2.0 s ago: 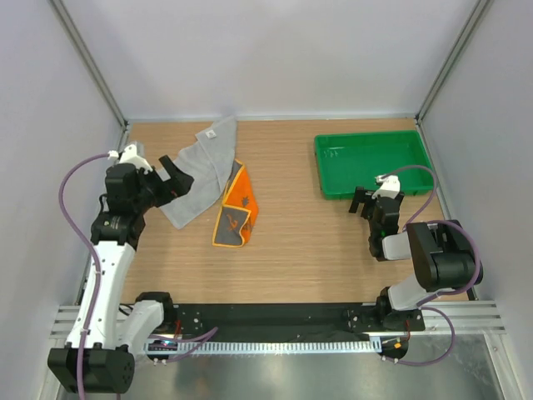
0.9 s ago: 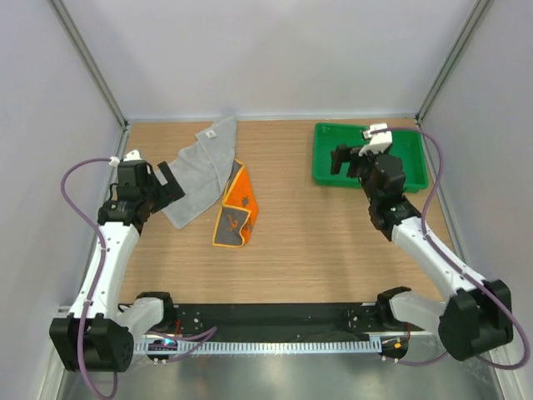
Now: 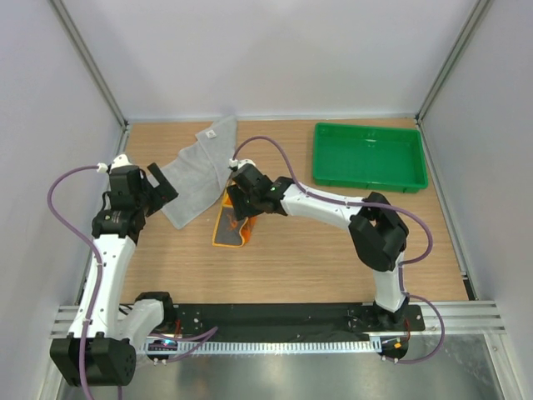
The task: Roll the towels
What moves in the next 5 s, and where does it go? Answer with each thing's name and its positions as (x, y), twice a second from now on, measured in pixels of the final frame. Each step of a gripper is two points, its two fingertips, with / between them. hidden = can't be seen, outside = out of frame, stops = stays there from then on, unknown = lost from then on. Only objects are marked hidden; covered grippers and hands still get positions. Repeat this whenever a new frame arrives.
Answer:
orange and grey patterned towel: (236, 206) (236, 206) (236, 206) (243, 202) (273, 231) (282, 232) (285, 228) (272, 217) (263, 228) (266, 231) (278, 237)
plain grey towel: (200, 173) (200, 173) (200, 173) (200, 174) (222, 203) (225, 206) (228, 205) (196, 195) (153, 195) stops
robot's left gripper: (147, 206)/(173, 189) (145, 206)/(170, 189) (144, 206)/(169, 189) (145, 206)/(169, 188) (199, 201)/(226, 192) (228, 204)/(252, 200) (243, 200)/(244, 200) (183, 168)/(185, 167) (117, 180)/(143, 164) (192, 184)/(217, 177) (205, 193)/(223, 188)
robot's right gripper: (236, 215)/(251, 209) (240, 226)/(251, 222) (241, 229)/(243, 228) (261, 215)/(261, 215) (317, 230)/(317, 230) (329, 232)/(329, 232) (334, 233)/(334, 233) (331, 229)/(331, 229) (330, 234)/(330, 234) (328, 240)/(334, 239) (317, 245)/(348, 243)

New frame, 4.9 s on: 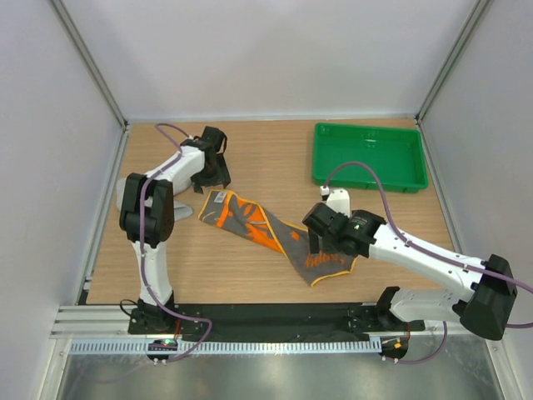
orange and grey patterned towel: (278, 237) (277, 237) (274, 237) (268, 237) (261, 238) (258, 238) (269, 235) (280, 232) (285, 231) stops
robot's left gripper: (205, 192)/(224, 187) (211, 192)/(220, 190) (216, 190)/(218, 189) (215, 192)/(215, 192) (204, 180)/(204, 180) (184, 198)/(185, 197) (204, 186)/(209, 185) (182, 197)/(210, 190) (190, 252)/(210, 243) (199, 252)/(211, 246) (201, 249)/(203, 248)
robot's right gripper: (318, 244)/(349, 242) (306, 264)/(335, 263) (299, 278)/(318, 276) (301, 280)/(305, 279) (299, 261)/(299, 261) (326, 252)/(326, 252) (329, 212)/(344, 220) (330, 195)/(357, 207) (331, 217)/(357, 228) (331, 218)/(357, 228) (331, 227)/(357, 238)

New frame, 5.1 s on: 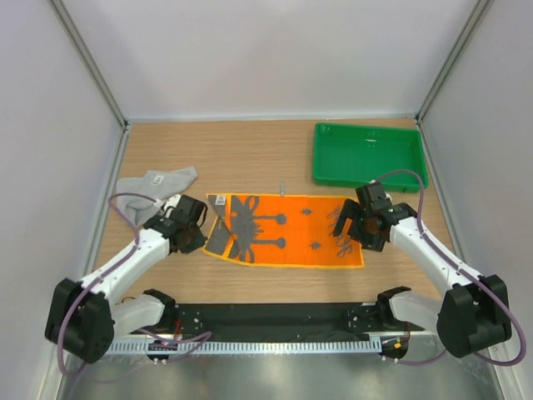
orange and grey patterned towel: (285, 231) (285, 231) (285, 231) (284, 231) (275, 233) (272, 234) (272, 235) (273, 231) (268, 218) stops
robot's left gripper: (198, 245)/(199, 244) (188, 250)/(202, 242) (203, 247)/(212, 243) (210, 243)/(210, 242) (193, 243)/(193, 243) (191, 246)/(191, 246) (192, 246)/(192, 246) (196, 232)/(196, 232) (189, 209)/(189, 209) (191, 201)/(191, 201) (187, 208)/(187, 208)
robot's right gripper: (336, 234)/(362, 246) (345, 244)/(371, 259) (344, 247)/(369, 263) (342, 250)/(367, 265) (346, 259)/(364, 270) (346, 262)/(354, 266) (348, 264)/(348, 264) (347, 247)/(347, 247) (339, 209)/(339, 209) (339, 203)/(339, 203) (340, 204)/(340, 204)

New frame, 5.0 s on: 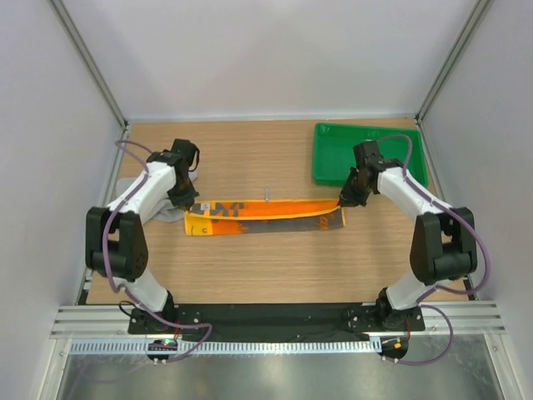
orange and grey patterned towel: (265, 217) (266, 222) (266, 220) (266, 218) (262, 213) (262, 213) (265, 214) (268, 215) (271, 216) (257, 215) (242, 214)
robot's left gripper: (186, 209)/(186, 209) (183, 228)/(183, 228) (186, 222)/(186, 222) (190, 203)/(190, 203) (179, 201)/(191, 197) (162, 205)/(187, 192) (174, 233)/(198, 221) (174, 235)/(196, 223) (179, 238)/(195, 231) (168, 218)/(194, 209) (159, 223)/(186, 214)
robot's right gripper: (341, 205)/(341, 205) (349, 239)/(349, 239) (345, 226)/(345, 226) (337, 210)/(337, 210) (332, 195)/(350, 205) (339, 188)/(360, 201) (333, 220)/(349, 230) (337, 225)/(339, 227) (349, 216)/(349, 216) (295, 190)/(295, 190) (236, 192)/(236, 192)

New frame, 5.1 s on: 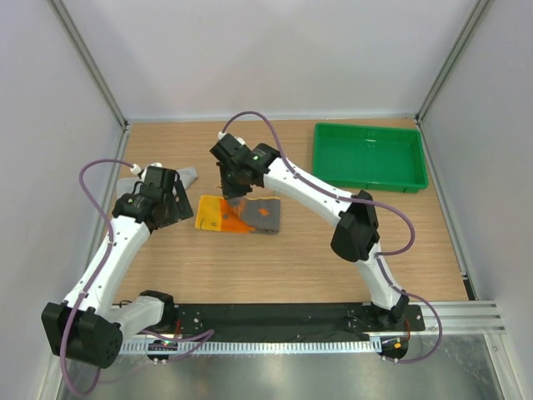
orange and grey patterned towel: (238, 214) (235, 216) (233, 215) (233, 215) (233, 215) (234, 215) (237, 218) (243, 224) (246, 227) (250, 229) (255, 233)
robot's left gripper: (158, 223)/(185, 214) (158, 224)/(185, 214) (156, 224)/(183, 214) (160, 223)/(187, 214) (174, 224)/(201, 219) (177, 225)/(204, 220) (179, 225)/(205, 221) (215, 237)/(239, 238) (250, 253)/(273, 252) (246, 258)/(270, 258) (253, 262)/(275, 264)
robot's right gripper: (228, 197)/(228, 197) (207, 209)/(207, 209) (188, 224)/(208, 223) (200, 194)/(224, 195) (262, 214)/(278, 216) (264, 219)/(276, 220) (273, 239)/(283, 240) (281, 220)/(307, 222) (280, 223)/(290, 224) (291, 244)/(308, 247) (292, 241)/(313, 245)

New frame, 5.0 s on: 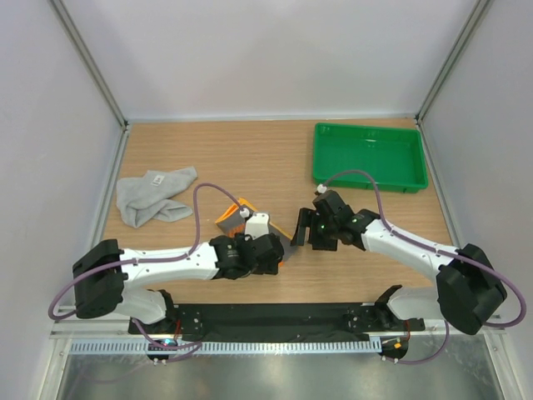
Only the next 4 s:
robot's left gripper: (253, 260)/(275, 262) (248, 241)/(267, 241) (265, 252)/(279, 255) (269, 263)/(282, 269) (280, 261)/(280, 262) (275, 265)/(275, 266) (270, 264)/(270, 264) (263, 268)/(264, 268) (250, 257)/(250, 257)
robot's right gripper: (292, 243)/(313, 247) (280, 257)/(295, 262) (279, 256)/(297, 261) (302, 257)/(324, 262) (305, 257)/(327, 261) (285, 251)/(300, 256) (286, 248)/(289, 249) (303, 234)/(315, 236) (290, 227)/(296, 228)

